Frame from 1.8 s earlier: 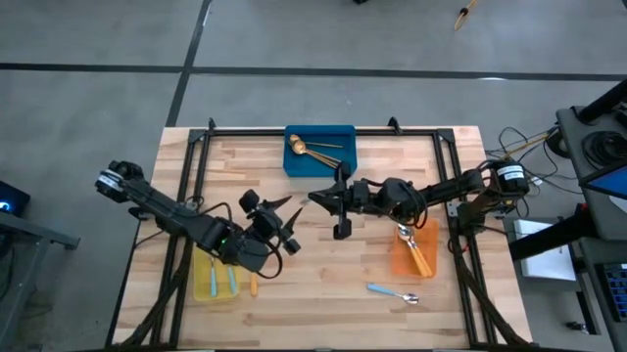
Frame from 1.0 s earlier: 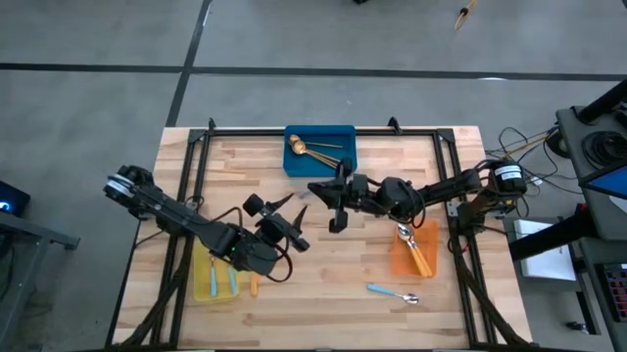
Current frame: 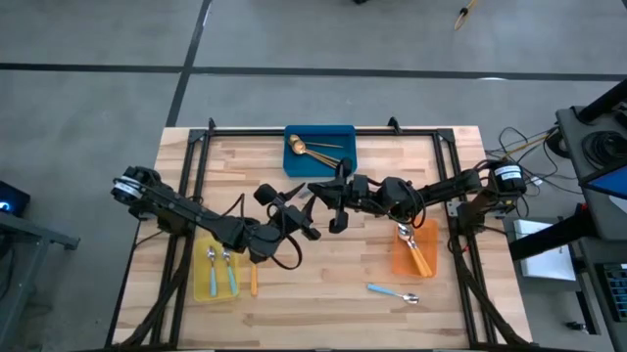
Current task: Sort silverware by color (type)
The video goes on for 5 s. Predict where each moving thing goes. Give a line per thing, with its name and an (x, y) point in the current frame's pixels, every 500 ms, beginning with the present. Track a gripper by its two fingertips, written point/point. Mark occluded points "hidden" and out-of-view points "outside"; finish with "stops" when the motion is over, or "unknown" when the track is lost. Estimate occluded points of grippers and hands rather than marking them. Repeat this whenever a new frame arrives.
blue-handled spoon: (310, 194) (309, 194) (308, 194) (293, 196) (269, 199) (244, 242) (222, 256) (218, 258) (218, 258) (218, 258) hidden
robot's left gripper: (305, 182)/(315, 191) (307, 183)/(313, 188) (311, 186)/(312, 187) (307, 189)/(308, 190) (275, 199)/(276, 200) (241, 247)/(243, 248) (218, 264)/(219, 264) (214, 261)/(215, 261) stops
robot's right gripper: (307, 185)/(307, 185) (307, 185)/(307, 185) (307, 185)/(307, 185) (306, 187)/(308, 179) (311, 185)/(314, 175) (314, 176)/(318, 168) (314, 177)/(318, 168) (319, 175)/(323, 166) (355, 218)/(353, 207) (369, 219)/(366, 209) (369, 219)/(366, 209)

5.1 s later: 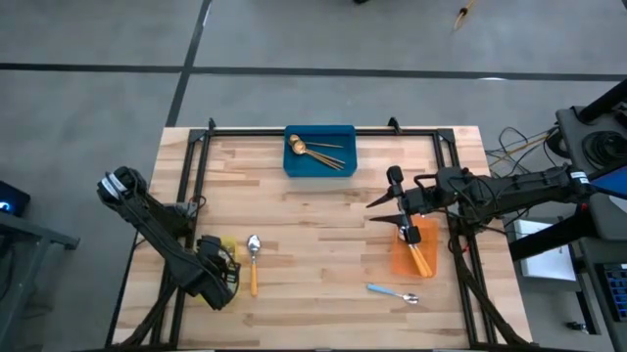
orange-handled spoon: (254, 265) (254, 265) (254, 265) (254, 265) (254, 265) (254, 265) (254, 265) (255, 265) (258, 264) (264, 263) (285, 255)
robot's left gripper: (210, 262)/(216, 264) (216, 265)/(222, 267) (251, 249)/(257, 252) (261, 254)/(267, 256) (254, 253)/(262, 256) (250, 254)/(260, 258) (251, 256)/(260, 260) (255, 258)/(264, 262) (262, 261)/(267, 264) (266, 263)/(267, 263) (282, 253)/(282, 254)

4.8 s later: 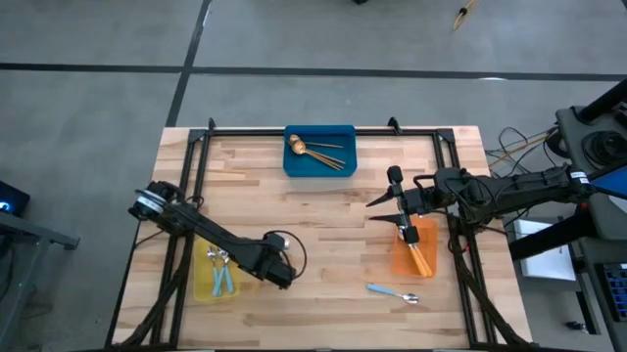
orange-handled spoon: (271, 261) (301, 249) (304, 242) (282, 238) (282, 232) (283, 226) (283, 227) (286, 222) (290, 216) (291, 212) (293, 210)
robot's left gripper: (271, 262)/(272, 262) (302, 243)/(302, 244) (312, 242)/(312, 243) (290, 241)/(289, 242) (286, 227)/(285, 228) (285, 226)/(285, 227) (285, 226)/(285, 227) (286, 226)/(286, 227) (291, 218)/(291, 219) (294, 213)/(293, 214) (294, 212)/(292, 216)
robot's right gripper: (368, 218)/(365, 208) (367, 218)/(364, 208) (353, 215)/(351, 205) (317, 225)/(316, 214) (295, 223)/(295, 213) (293, 222)/(295, 210) (287, 221)/(291, 209) (283, 230)/(287, 209) (281, 223)/(285, 205) (282, 214)/(284, 203) (282, 212)/(283, 211)

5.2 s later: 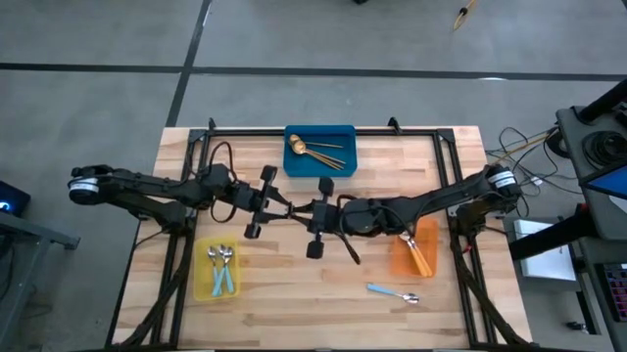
orange-handled spoon: (294, 210) (336, 216) (388, 242) (411, 253) (421, 257) (421, 257) (417, 253) (416, 251) stops
robot's left gripper: (295, 208)/(292, 216) (291, 191)/(289, 204) (289, 190)/(287, 203) (289, 190)/(287, 203) (290, 190)/(287, 203) (289, 190)/(287, 203) (290, 190)/(287, 203) (290, 190)/(287, 203) (290, 190)/(287, 203) (290, 190)/(287, 203) (290, 196)/(286, 208)
robot's right gripper: (285, 211)/(286, 211) (323, 207)/(323, 206) (382, 235)/(382, 235) (405, 248)/(405, 248) (416, 254)/(416, 254) (417, 253)/(418, 253) (414, 248)/(414, 248) (413, 246)/(414, 246) (410, 244)/(411, 244) (408, 245)/(411, 243) (397, 242)/(400, 240)

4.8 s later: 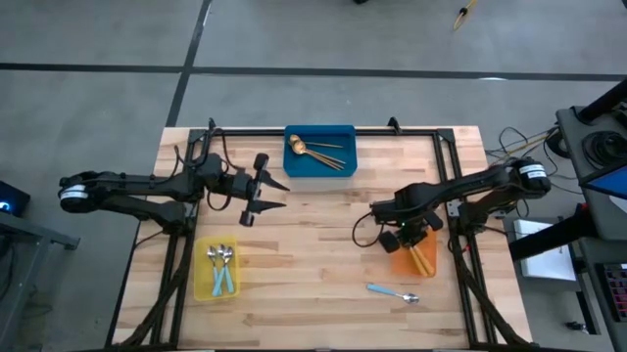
blue-handled spoon: (393, 293) (393, 293) (393, 293) (393, 293) (393, 293) (393, 293) (393, 293) (393, 293) hidden (354, 281) (340, 271)
robot's left gripper: (290, 190)/(287, 203) (290, 213)/(286, 224) (283, 236)/(280, 248) (283, 252)/(280, 265) (296, 266)/(293, 279) (300, 271)/(297, 285) (300, 271)/(297, 284) (300, 271)/(297, 284) (300, 271)/(297, 284) (300, 272)/(297, 285) (302, 267)/(302, 278)
robot's right gripper: (408, 249)/(411, 248) (371, 217)/(374, 215) (352, 222)/(354, 219) (355, 257)/(356, 254) (377, 285)/(377, 281) (376, 290)/(377, 279) (374, 293)/(374, 281) (374, 296)/(374, 288) (363, 298)/(363, 295) (338, 291)/(338, 288) (325, 285)/(324, 284)

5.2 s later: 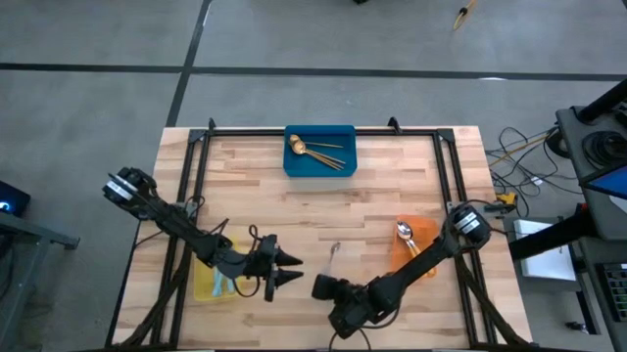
blue-handled spoon: (330, 265) (316, 255) (311, 245) (306, 234) (304, 232) (302, 233) (302, 233) (302, 234) (301, 234) (295, 244) (279, 262)
robot's left gripper: (303, 264)/(303, 274) (303, 250)/(305, 260) (307, 235)/(311, 244) (308, 220)/(313, 228) (313, 222)/(313, 223) (311, 222)/(311, 222) (311, 223)/(311, 223) (311, 223)/(311, 223) (311, 223)/(311, 223) (306, 235)/(306, 235) (288, 259)/(288, 259)
robot's right gripper: (322, 284)/(321, 283) (313, 272)/(311, 272) (309, 258)/(307, 259) (306, 245)/(305, 246) (306, 245)/(304, 246) (306, 245)/(303, 246) (307, 244)/(302, 246) (308, 246)/(303, 247) (311, 261)/(308, 263) stops

